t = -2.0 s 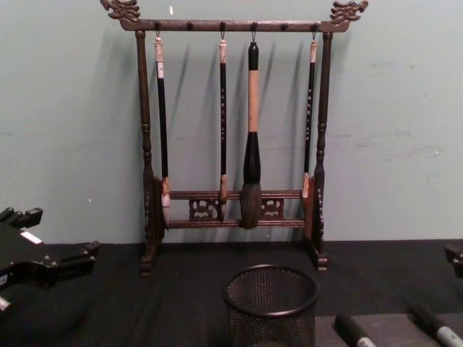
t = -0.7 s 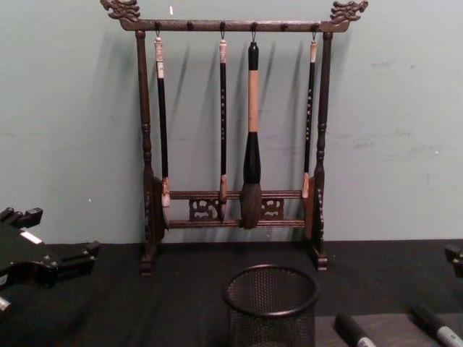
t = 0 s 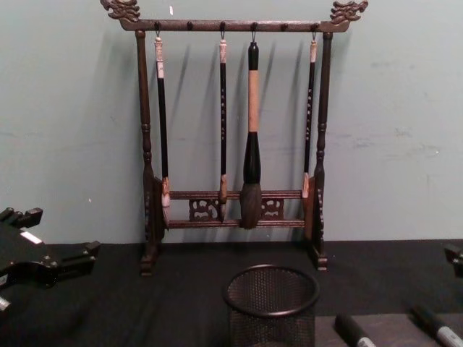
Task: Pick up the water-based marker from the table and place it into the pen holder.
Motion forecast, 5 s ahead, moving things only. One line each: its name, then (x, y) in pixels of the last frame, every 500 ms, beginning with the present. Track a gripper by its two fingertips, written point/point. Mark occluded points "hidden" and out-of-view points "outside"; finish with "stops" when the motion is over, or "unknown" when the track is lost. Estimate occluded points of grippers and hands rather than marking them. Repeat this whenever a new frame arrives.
robot's right gripper: (452, 251)/outside (448, 255)/outside (437, 282)/outside (429, 323)/outside (426, 337)/outside (423, 345)/outside (424, 346)/outside outside (428, 346)/outside (441, 341)/(457, 334) (445, 340)/(455, 335)

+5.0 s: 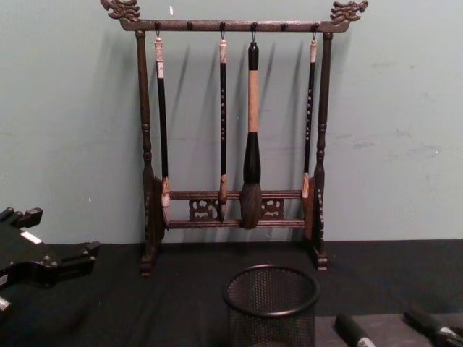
black-capped grey marker: (451, 339) (446, 315) (444, 300) (428, 280) (410, 265) (396, 256) (379, 235) (334, 219) (294, 219) (273, 220) (253, 222)
robot's right gripper: (445, 340)/(455, 335) (437, 318)/(448, 314) (435, 296)/(445, 292) (418, 280)/(427, 275) (370, 250)/(379, 245) (368, 247)/(377, 242) (364, 220)/(374, 216) (318, 209)/(328, 205) (274, 206)/(284, 202) (246, 210)/(256, 206) (228, 212)/(238, 208)

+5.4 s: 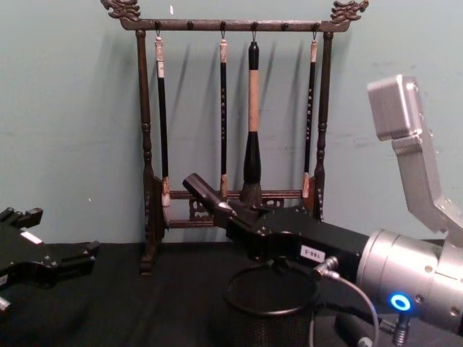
black-capped grey marker: (237, 223) (241, 253) (246, 283) (247, 295) stops
robot's right gripper: (220, 214)/(229, 209) (217, 214)/(231, 208) (205, 218)/(241, 203) (201, 222)/(247, 202) (215, 220)/(262, 201) (244, 209)/(292, 192) (294, 210)/(346, 194) (329, 225)/(385, 211) (342, 259)/(398, 247) (341, 300)/(396, 286) (338, 322)/(392, 306)

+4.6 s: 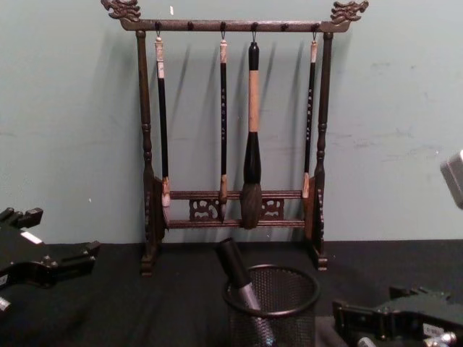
black-capped grey marker: (365, 344) (365, 344) (365, 344) (365, 344) (365, 344) (366, 344) (366, 345) (364, 345) (369, 322) (367, 299) (366, 263)
robot's right gripper: (339, 309)/(394, 293) (337, 325)/(391, 310) (329, 338)/(382, 318) (327, 344)/(379, 322) outside/(378, 328) outside/(375, 328) (343, 342)/(363, 334) (347, 341)/(360, 335) (344, 304)/(357, 300) (337, 276)/(351, 270) (333, 235)/(346, 230)

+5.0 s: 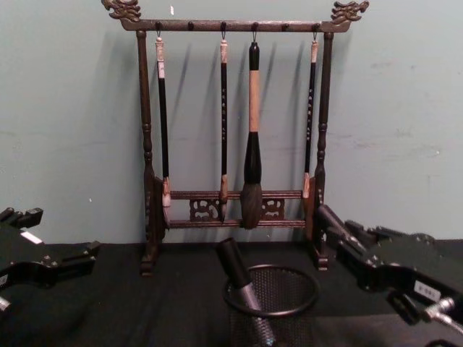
black-capped grey marker: (366, 263) (339, 238) (307, 229) (281, 226) (262, 221) (251, 219) (252, 219) (255, 243) (259, 272) (262, 296) (262, 296)
black mesh pen holder: (271, 315) (271, 315) (271, 315) (271, 315) (271, 314) (263, 309) (264, 309) (267, 310) (269, 312) stops
robot's right gripper: (333, 235)/(346, 230) (307, 210)/(321, 204) (274, 202)/(287, 196) (249, 199)/(263, 194) (231, 197)/(244, 191) (221, 196)/(235, 190) (222, 196)/(236, 190) (214, 199)/(242, 186) (205, 210)/(255, 187) (217, 217)/(269, 193) (249, 210)/(301, 190)

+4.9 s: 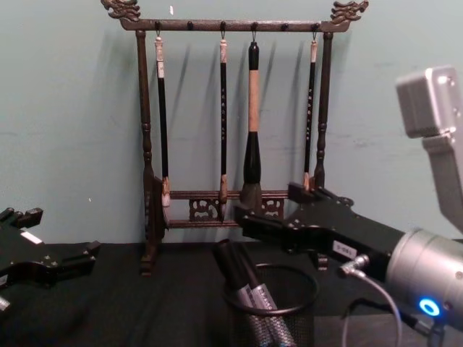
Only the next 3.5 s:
robot's right gripper: (241, 211)/(293, 190) (281, 206)/(336, 191) (319, 212)/(375, 198) (339, 233)/(395, 221) (343, 255)/(399, 242) stops

